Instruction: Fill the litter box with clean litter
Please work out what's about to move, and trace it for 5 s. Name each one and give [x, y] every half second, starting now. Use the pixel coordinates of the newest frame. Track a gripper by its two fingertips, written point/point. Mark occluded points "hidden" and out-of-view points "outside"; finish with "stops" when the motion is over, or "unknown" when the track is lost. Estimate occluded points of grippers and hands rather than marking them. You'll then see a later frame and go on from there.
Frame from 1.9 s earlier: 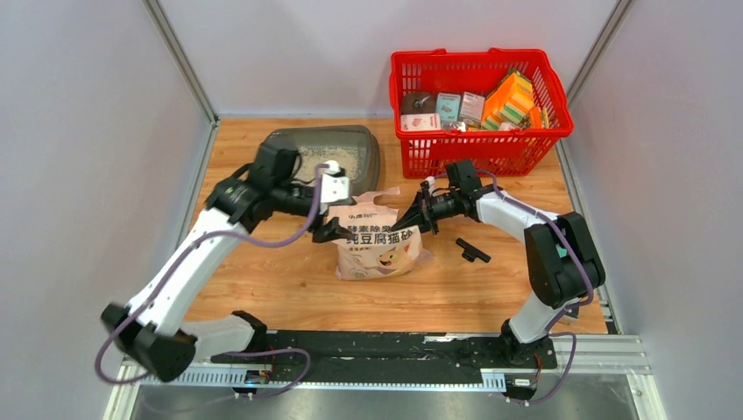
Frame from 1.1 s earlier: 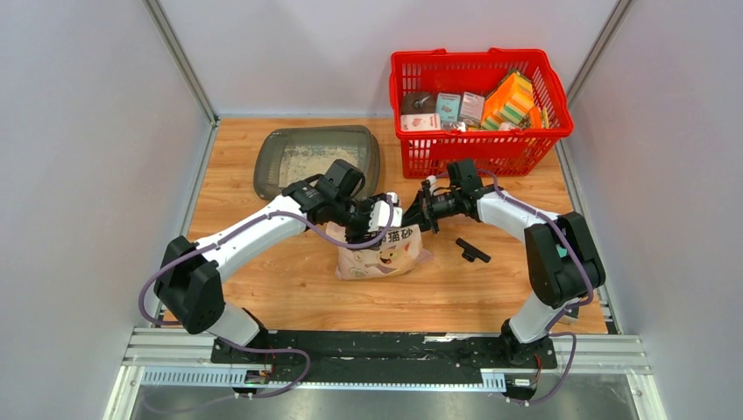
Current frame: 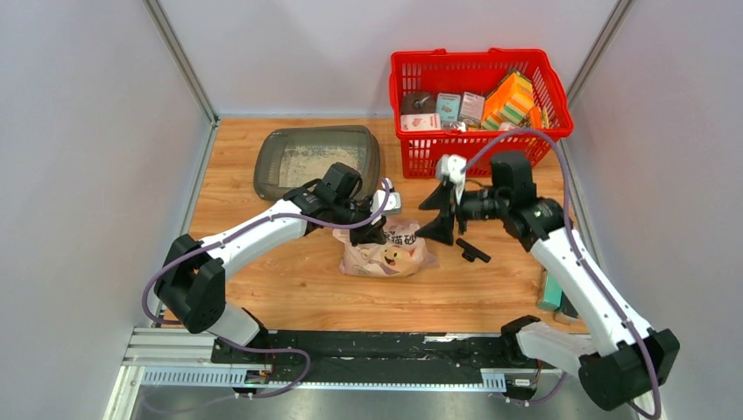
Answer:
robot's left gripper: [386, 243]/[386, 243] [386, 241]/[386, 241] [387, 240]/[387, 240] [377, 240]/[377, 247] [364, 239]/[364, 240] [354, 245]/[354, 245] [357, 236]/[357, 247] [378, 239]/[378, 239] [369, 244]/[369, 244] [373, 236]/[374, 244] [392, 240]/[392, 240]
robot's right gripper: [415, 231]/[419, 207] [396, 257]/[390, 230] [389, 244]/[387, 228] [393, 241]/[393, 241] [399, 241]/[399, 241] [403, 243]/[403, 243] [398, 240]/[398, 240] stops

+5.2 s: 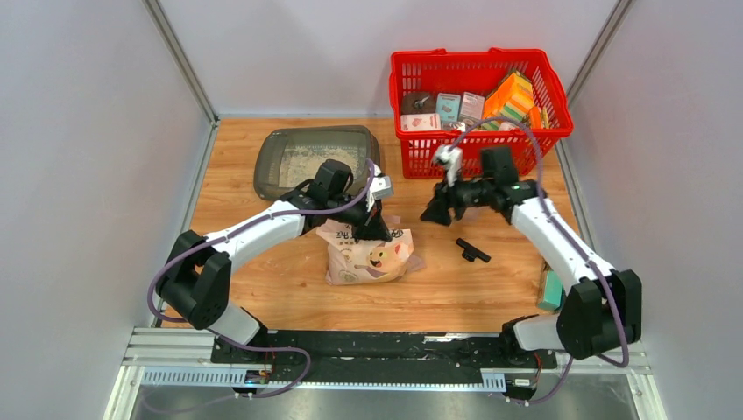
black bag clip: [472, 251] [472, 251] hidden hidden hidden [438, 259] [422, 248] [415, 244] [413, 241] stops
robot's right gripper: [420, 218]/[426, 208] [469, 264]/[477, 250] [469, 262]/[473, 251] [469, 260]/[471, 254] [475, 249]/[475, 249] [444, 262]/[444, 262] [429, 245]/[429, 245] [422, 240]/[422, 240] [416, 233]/[416, 232] [415, 231]/[415, 230] [419, 237]/[424, 213]

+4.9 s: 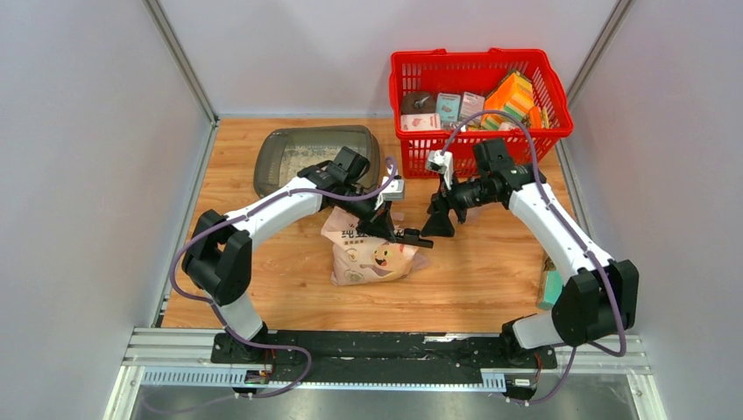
black bag clip: [412, 239] [412, 238] [412, 238] [412, 238] [414, 239] [421, 231] [434, 218] [430, 224] [424, 230] [419, 232] [414, 234]
robot's left gripper: [396, 241]/[396, 241] [396, 239]/[396, 239] [397, 239]/[397, 239] [397, 239]/[397, 239] [398, 234]/[398, 240] [398, 232]/[398, 239] [398, 236]/[398, 236] [398, 236]/[398, 236] [398, 234]/[398, 238] [363, 235]/[363, 241] [361, 244]/[361, 244]
robot's right gripper: [420, 234]/[426, 213] [412, 239]/[415, 220] [406, 235]/[408, 224] [406, 237]/[408, 225] [408, 232]/[409, 230] [418, 223]/[418, 222] [432, 210]/[432, 208] [429, 217]/[429, 215] [420, 224]/[420, 222] [417, 226]/[417, 224] [409, 229]/[409, 227]

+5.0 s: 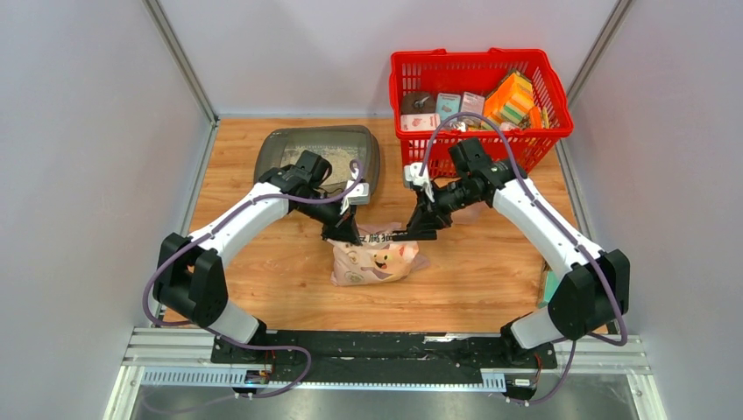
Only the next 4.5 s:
black bag clip: [414, 234] [406, 234] [396, 234] stops
robot's left gripper: [361, 244]/[361, 244] [362, 242]/[362, 242] [362, 238]/[362, 241] [348, 241]/[348, 244] [348, 242]/[348, 242] [349, 242]/[349, 242] [349, 242]/[349, 242] [349, 241]/[349, 242] [327, 210]/[332, 226] [286, 223]/[299, 235]
robot's right gripper: [409, 229]/[409, 228] [398, 231]/[398, 229] [390, 229]/[390, 227] [385, 228]/[385, 226] [384, 230]/[384, 228] [386, 233]/[385, 231] [386, 236]/[386, 231] [391, 237]/[393, 215] [420, 194]/[444, 174] [457, 191]/[492, 181]

